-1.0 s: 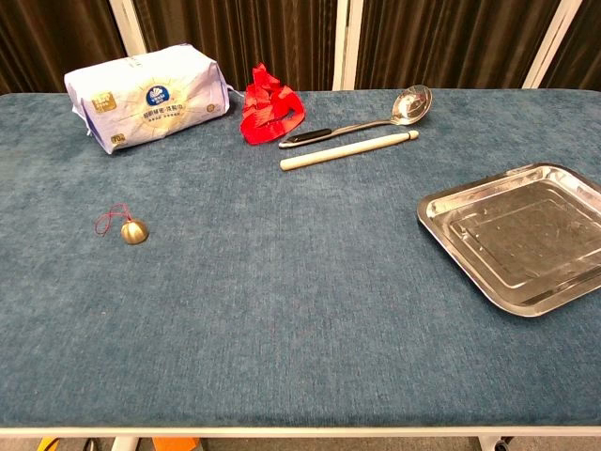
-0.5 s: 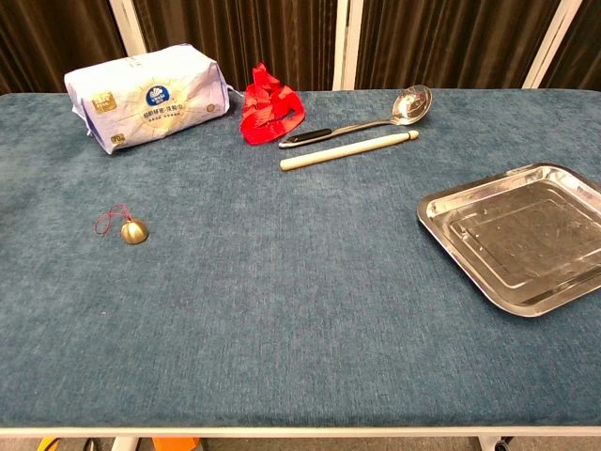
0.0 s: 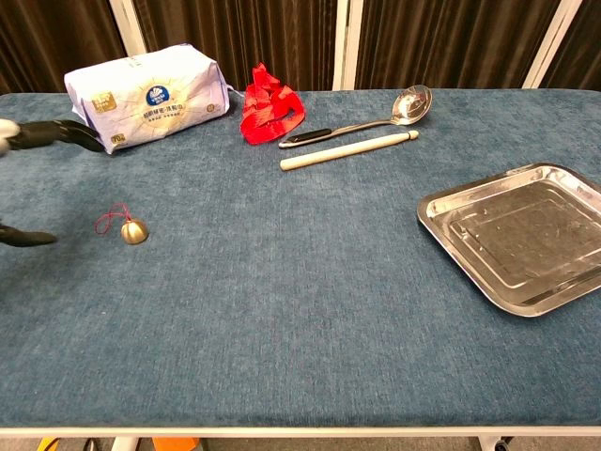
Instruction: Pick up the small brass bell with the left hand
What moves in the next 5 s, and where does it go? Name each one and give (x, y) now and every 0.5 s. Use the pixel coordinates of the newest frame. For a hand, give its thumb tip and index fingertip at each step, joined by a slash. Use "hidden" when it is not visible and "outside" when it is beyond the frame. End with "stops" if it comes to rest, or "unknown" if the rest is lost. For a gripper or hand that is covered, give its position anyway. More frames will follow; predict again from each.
small brass bell with red string: (134, 231) (134, 231) (134, 231) (134, 231) (134, 231) (134, 231) (133, 224) (128, 206) (108, 192) (100, 188) (104, 199)
left hand: (56, 239)/(103, 150) (100, 247)/(135, 185) (123, 242)/(144, 208) (128, 230)/(139, 214) (129, 226)/(135, 216) (131, 224)/(134, 218) (130, 215)/(131, 212) (124, 197)/(125, 193) (105, 184)/(104, 180) (97, 180)/(96, 177) (103, 188)/(102, 186)

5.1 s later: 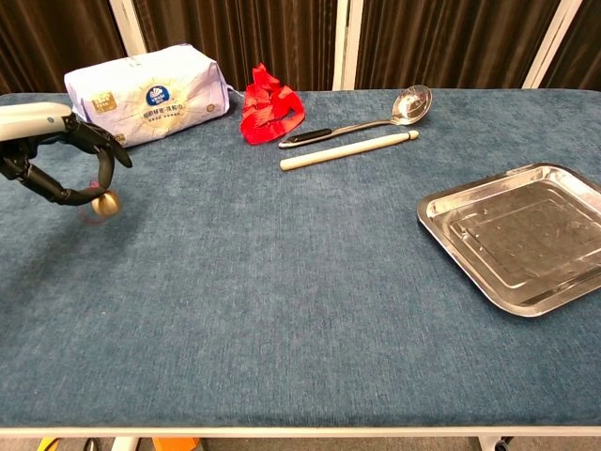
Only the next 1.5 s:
small brass bell with red string: (105, 202) (94, 203) (94, 219) (93, 221)
left hand: (104, 191)/(103, 188) (94, 194)/(92, 191) (96, 210)/(103, 202) (97, 210)/(118, 195)

